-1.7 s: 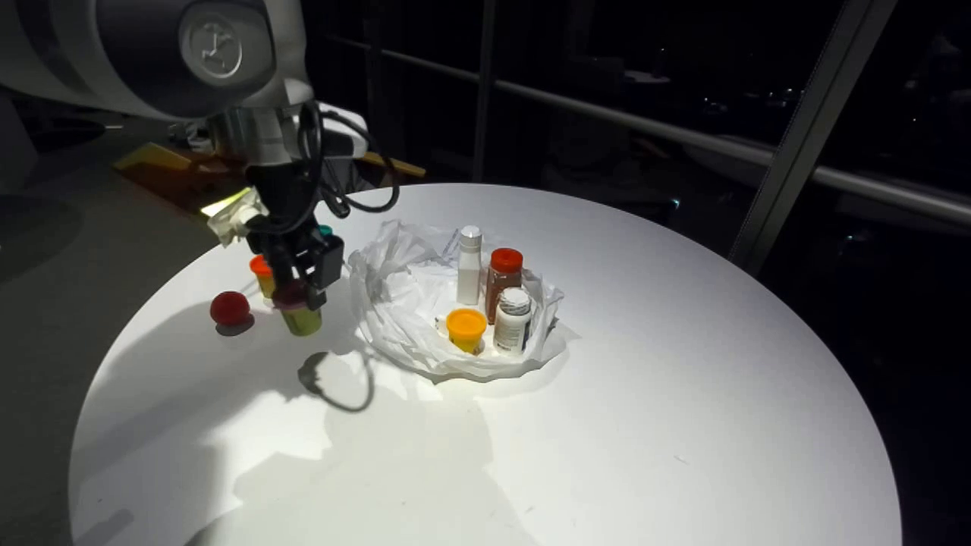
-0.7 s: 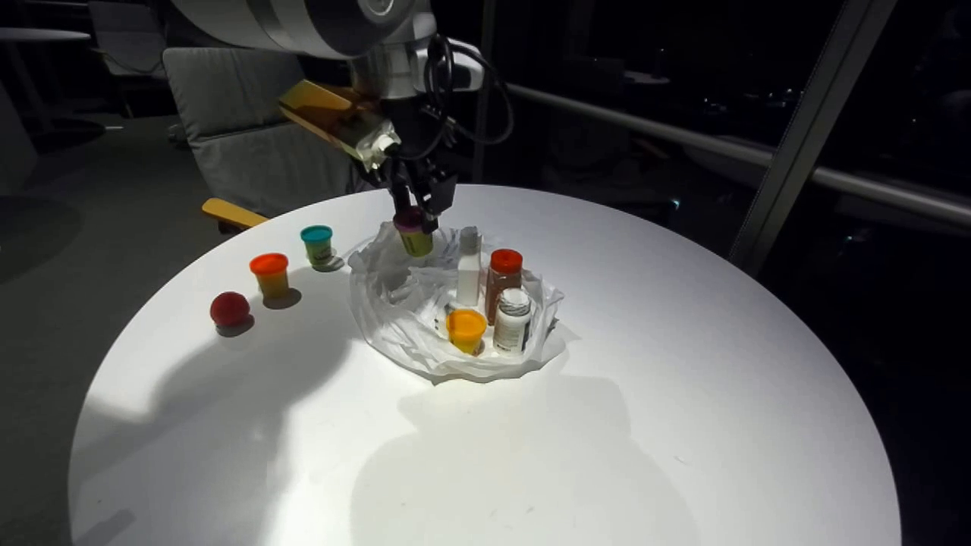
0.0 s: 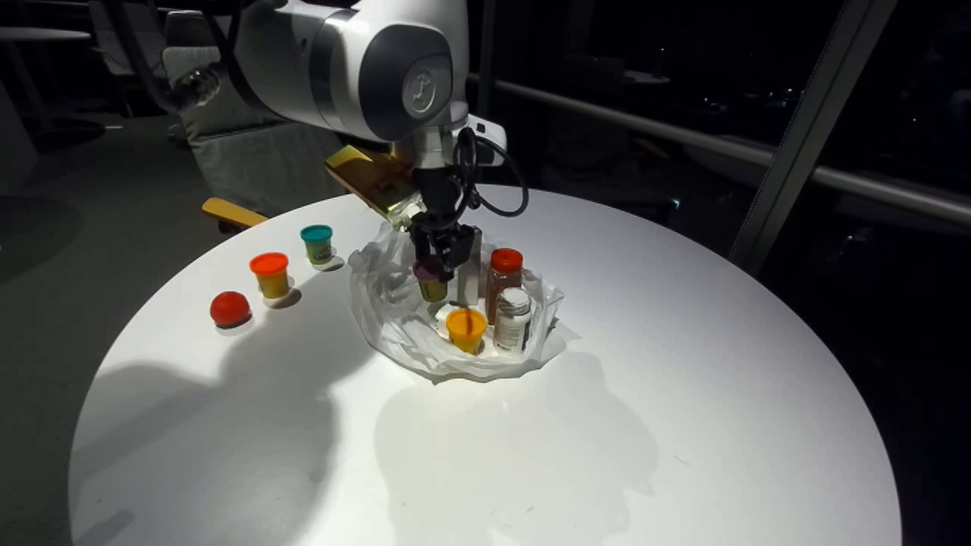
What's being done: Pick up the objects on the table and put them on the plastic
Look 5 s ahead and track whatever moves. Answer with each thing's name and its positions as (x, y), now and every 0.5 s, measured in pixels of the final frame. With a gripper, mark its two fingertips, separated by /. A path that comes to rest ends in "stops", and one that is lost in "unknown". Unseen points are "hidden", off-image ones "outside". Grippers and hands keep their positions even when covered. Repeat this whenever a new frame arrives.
yellow tub with red lid: (272, 275) (272, 275) (272, 275) (272, 275) (272, 275) (272, 275) (272, 275) (270, 275) (269, 275) (271, 261) (295, 244)
gripper: (446, 279)/(425, 262) (440, 258)/(401, 231) (419, 244)/(380, 218) (414, 251)/(376, 225) (360, 243)/(324, 223) (331, 244)/(292, 228) (314, 268)/(270, 254) (296, 271)/(251, 258) (293, 280)/(256, 268) (286, 285)/(269, 278) (301, 245)/(287, 238)

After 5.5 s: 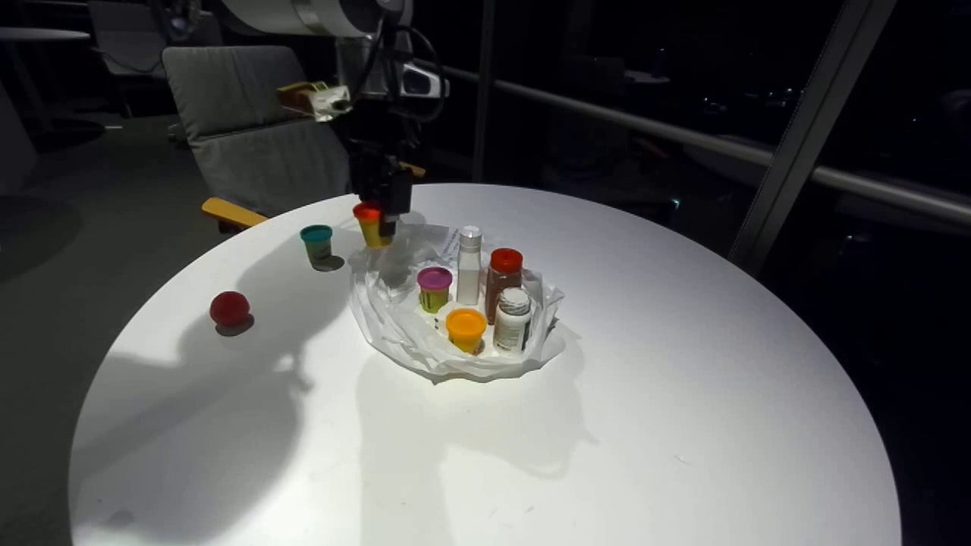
yellow tub with red lid: (373, 224) (383, 242) (404, 265) (394, 267) stops
green tub with teal lid: (317, 244) (317, 244) (317, 244) (317, 244) (317, 244) (317, 244) (317, 244) (317, 243) (321, 222) (345, 213) (382, 220)
gripper: (389, 237)/(375, 229) (408, 267)/(393, 258) (409, 258)/(388, 246) (391, 231)/(363, 219) (370, 215)/(339, 205) (355, 231)/(321, 217) (344, 245)/(308, 232) (335, 253)/(313, 245) (335, 236)/(317, 231) (359, 211)/(343, 207) (405, 229)/(391, 223)

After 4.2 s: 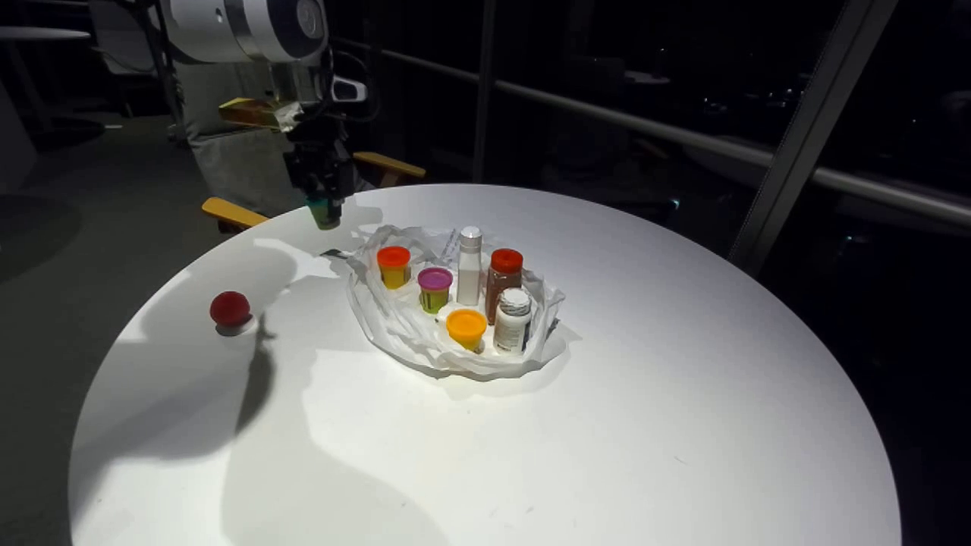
green tub with teal lid: (323, 209) (360, 216) (397, 223) (426, 238) (435, 262) stops
gripper: (338, 218)/(321, 214) (377, 219)/(363, 214) (421, 231)/(408, 224) (442, 239)/(429, 231) (454, 237)/(433, 222) (441, 217)/(417, 200) (358, 202)/(336, 188) (310, 281)/(289, 262) (289, 295)/(267, 270) (254, 310)/(234, 282) (247, 325)/(230, 297)

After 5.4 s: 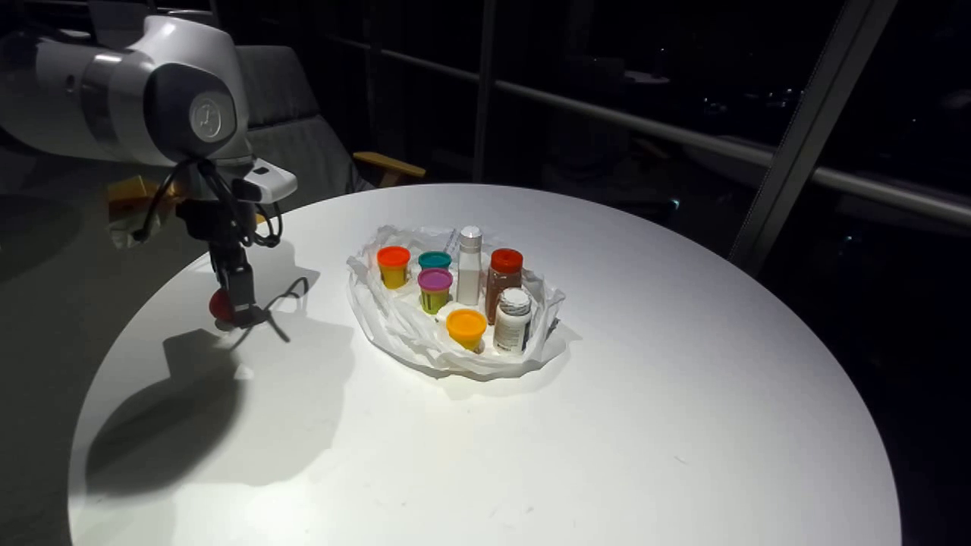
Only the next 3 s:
red ball: (228, 306) (239, 301) (349, 249) (441, 258) (429, 263) stops
gripper: (243, 320)/(234, 303) (249, 320)/(243, 305) (365, 265)/(360, 249) (457, 276)/(453, 259) (467, 264)/(459, 240) (470, 239)/(455, 202) (377, 243)/(358, 206)

